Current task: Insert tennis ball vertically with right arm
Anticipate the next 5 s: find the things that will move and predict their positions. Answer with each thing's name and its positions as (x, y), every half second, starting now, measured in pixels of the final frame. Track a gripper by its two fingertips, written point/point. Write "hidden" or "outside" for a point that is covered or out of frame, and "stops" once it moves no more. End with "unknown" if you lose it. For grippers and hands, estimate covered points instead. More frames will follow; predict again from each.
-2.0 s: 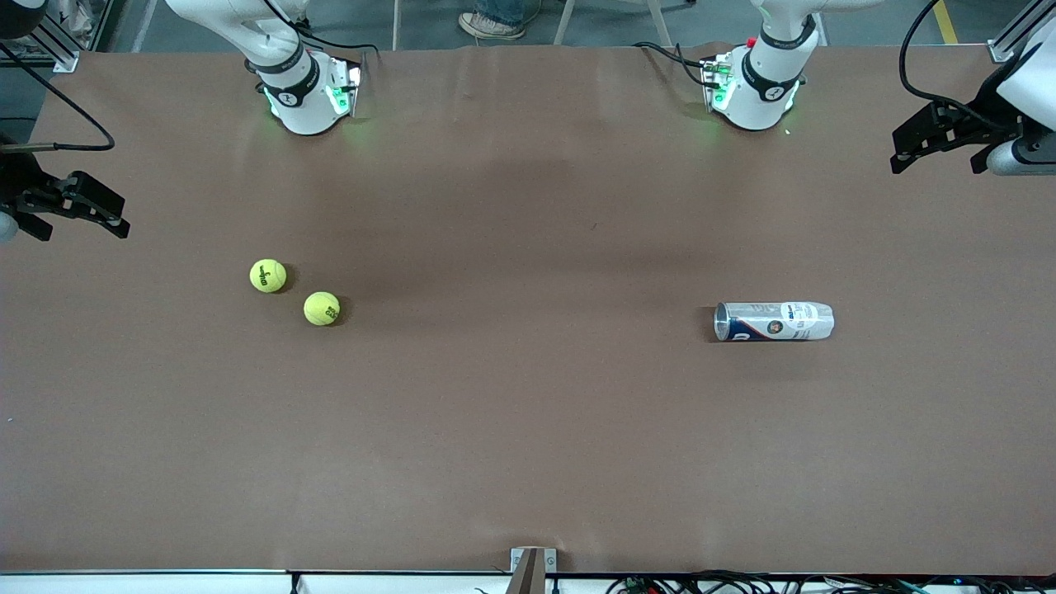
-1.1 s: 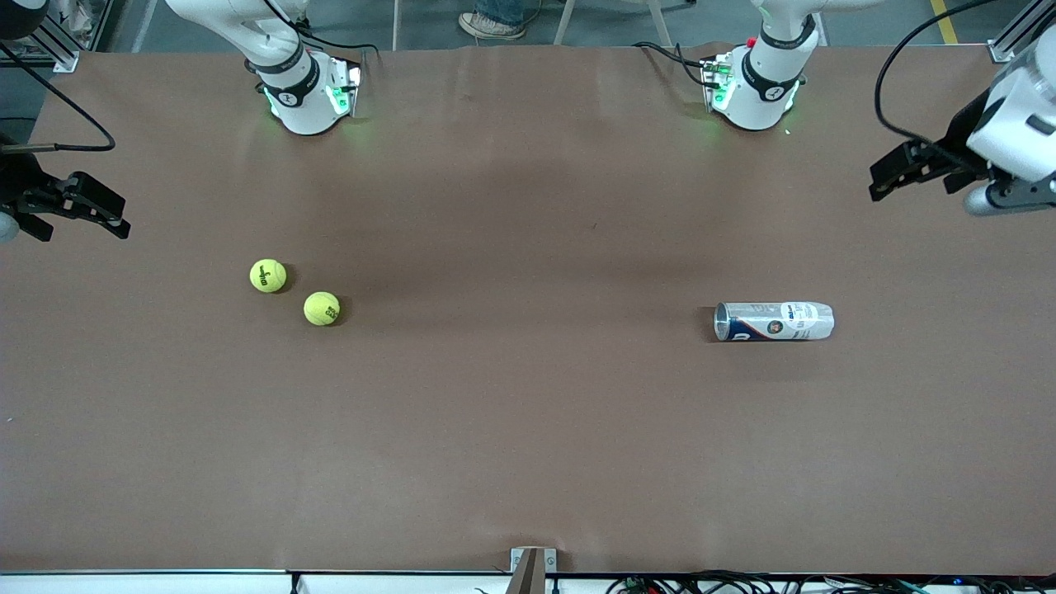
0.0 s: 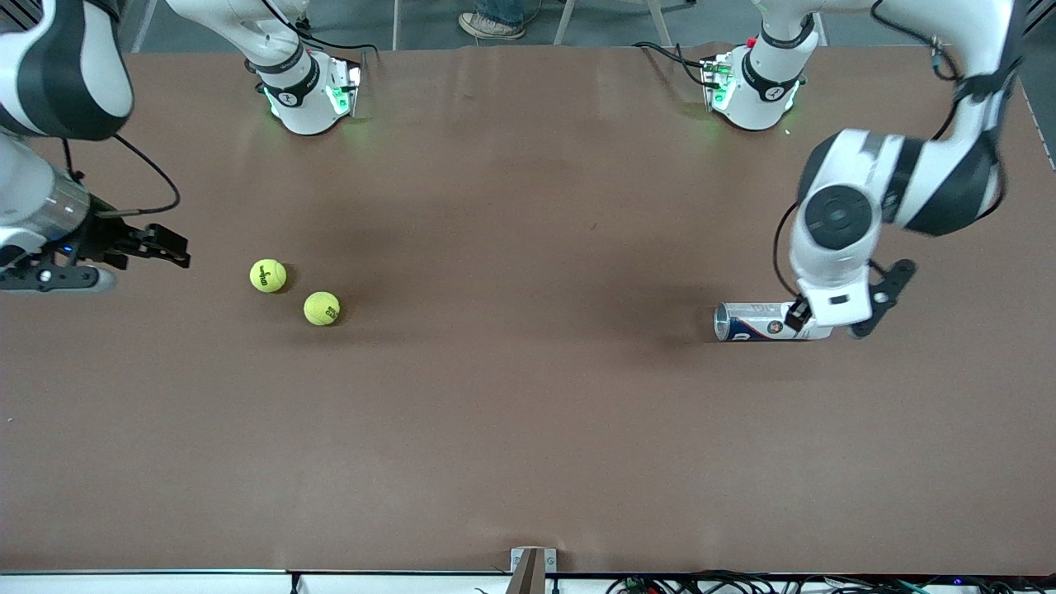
yellow tennis ball: (322, 309) (322, 309) (322, 309) (322, 309) (322, 309) (322, 309) (322, 309) (311, 318) (295, 324) (307, 320) (348, 306)
white and blue tennis ball can: (774, 322) (774, 322) (774, 322) (774, 322) hidden hidden hidden hidden (719, 332) (653, 322) (572, 311)
robot's left gripper: (804, 318)/(834, 276) (787, 339)/(798, 295) (794, 353)/(794, 308) (786, 342)/(785, 298) (781, 338)/(779, 296) (785, 338)/(783, 295) (790, 331)/(787, 296) (790, 330)/(787, 298) (755, 342)/(755, 308) (671, 339)/(673, 304) (586, 330)/(590, 295)
robot's right gripper: (129, 264)/(187, 262) (198, 283)/(247, 280) (257, 300)/(302, 298) (279, 311)/(322, 308) (291, 315)/(333, 312) (298, 314)/(338, 311) (305, 315)/(334, 313) (299, 327)/(328, 325) (277, 328)/(310, 327) (276, 330)/(310, 331) (336, 308)/(369, 315)

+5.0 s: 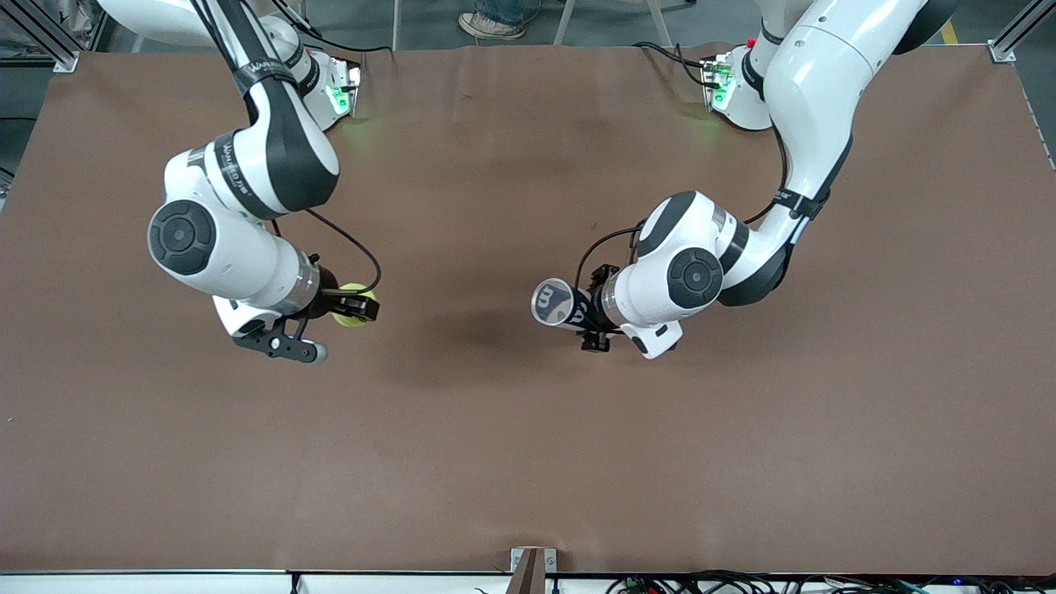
yellow tennis ball: (351, 305) (404, 295) (450, 293) (480, 300) (498, 299) (505, 301) (509, 307) stops
white and blue tennis ball can: (569, 310) (533, 311) (516, 312) (516, 312) (513, 310) stops
robot's left gripper: (583, 331)/(588, 295) (535, 335)/(540, 299) (518, 338)/(521, 304) stops
robot's right gripper: (338, 307)/(371, 315) (388, 291)/(419, 305) (439, 288)/(468, 303) (466, 299)/(494, 315) (483, 296)/(512, 311) (478, 292)/(520, 312) (410, 278)/(460, 297) (224, 272)/(279, 282) (175, 275)/(221, 278) (226, 270)/(268, 272) (238, 265)/(279, 268)

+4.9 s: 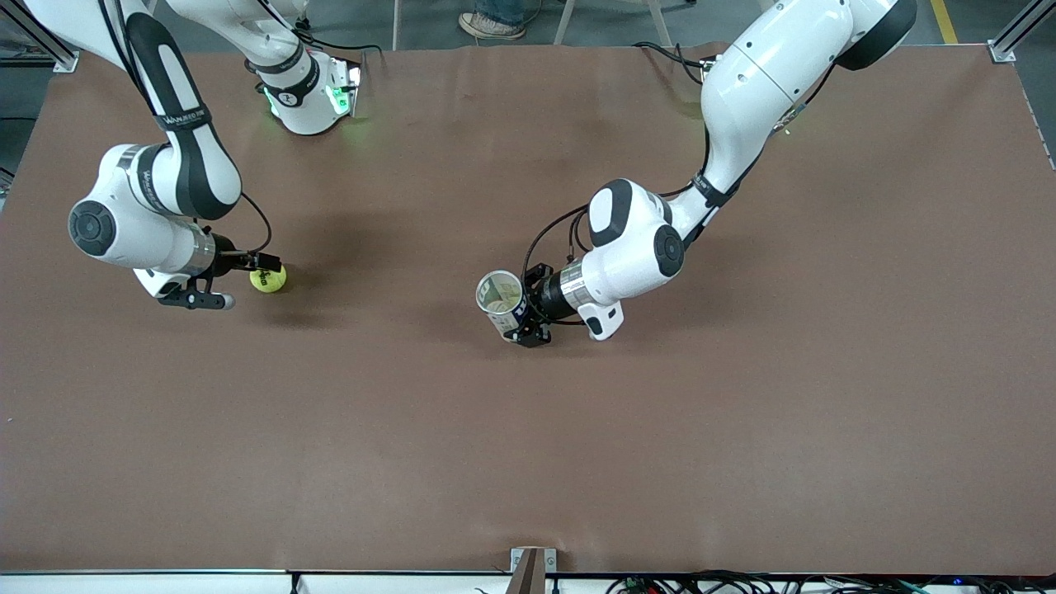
yellow tennis ball: (267, 276) (267, 276) (267, 276) (267, 276) (261, 269) (308, 275) (375, 285) (443, 296) (469, 298) (478, 298) (488, 297)
robot's right gripper: (235, 264)/(276, 267) (246, 268)/(286, 272) (243, 269)/(282, 273) (252, 273)/(282, 276) (253, 268)/(280, 270) (245, 253)/(279, 257) (365, 243)/(400, 255) (443, 286)/(475, 301) (464, 287)/(496, 301) (474, 282)/(506, 295) (469, 279)/(510, 296)

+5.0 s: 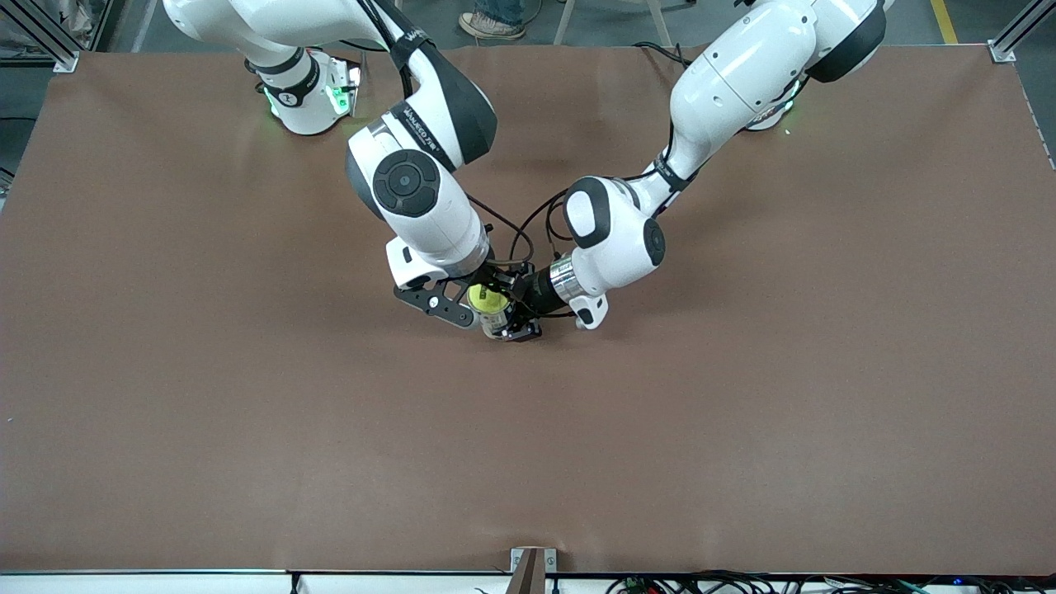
robot's left gripper: (500, 330)/(497, 297) (500, 330)/(497, 297) (503, 335)/(500, 293) (503, 335)/(501, 294) (506, 336)/(504, 295) (515, 337)/(513, 297) (532, 344)/(531, 305) (557, 350)/(558, 309) (604, 349)/(622, 312) (699, 361)/(733, 330) (786, 345)/(834, 329)
robot's right gripper: (468, 279)/(510, 296) (457, 269)/(504, 288) (268, 231)/(326, 247) (140, 218)/(199, 228) (75, 230)/(142, 236) (38, 246)/(108, 253) (17, 244)/(91, 252) (18, 252)/(98, 248) (38, 237)/(115, 231) (44, 252)/(121, 245) (55, 259)/(129, 251)

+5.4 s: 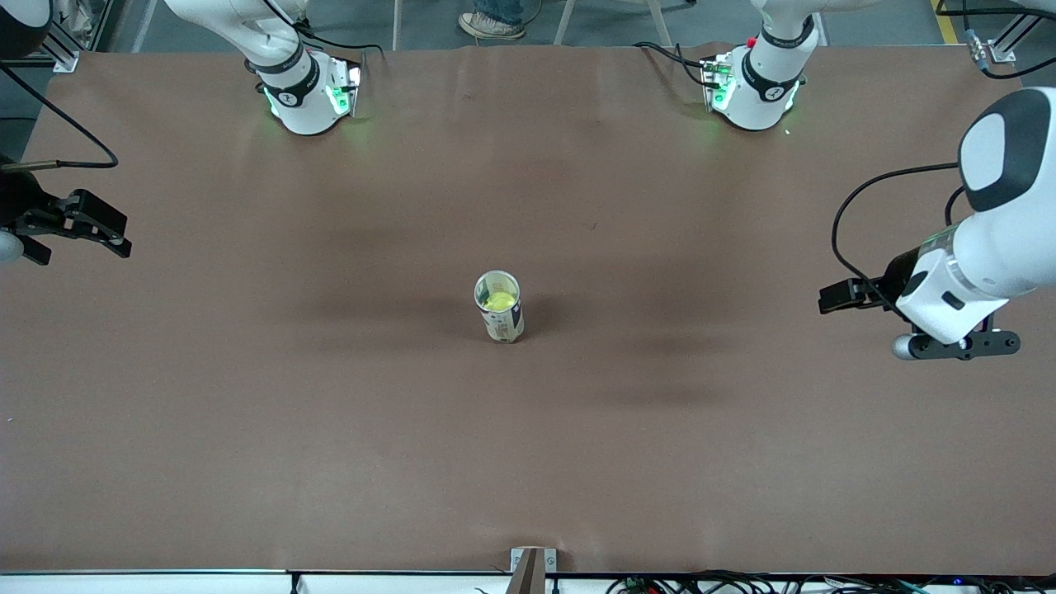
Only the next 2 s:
robot's left gripper: (822, 309)/(882, 306) (857, 271)/(925, 275) (870, 231)/(941, 231) (883, 176)/(957, 176) (882, 172)/(956, 172)

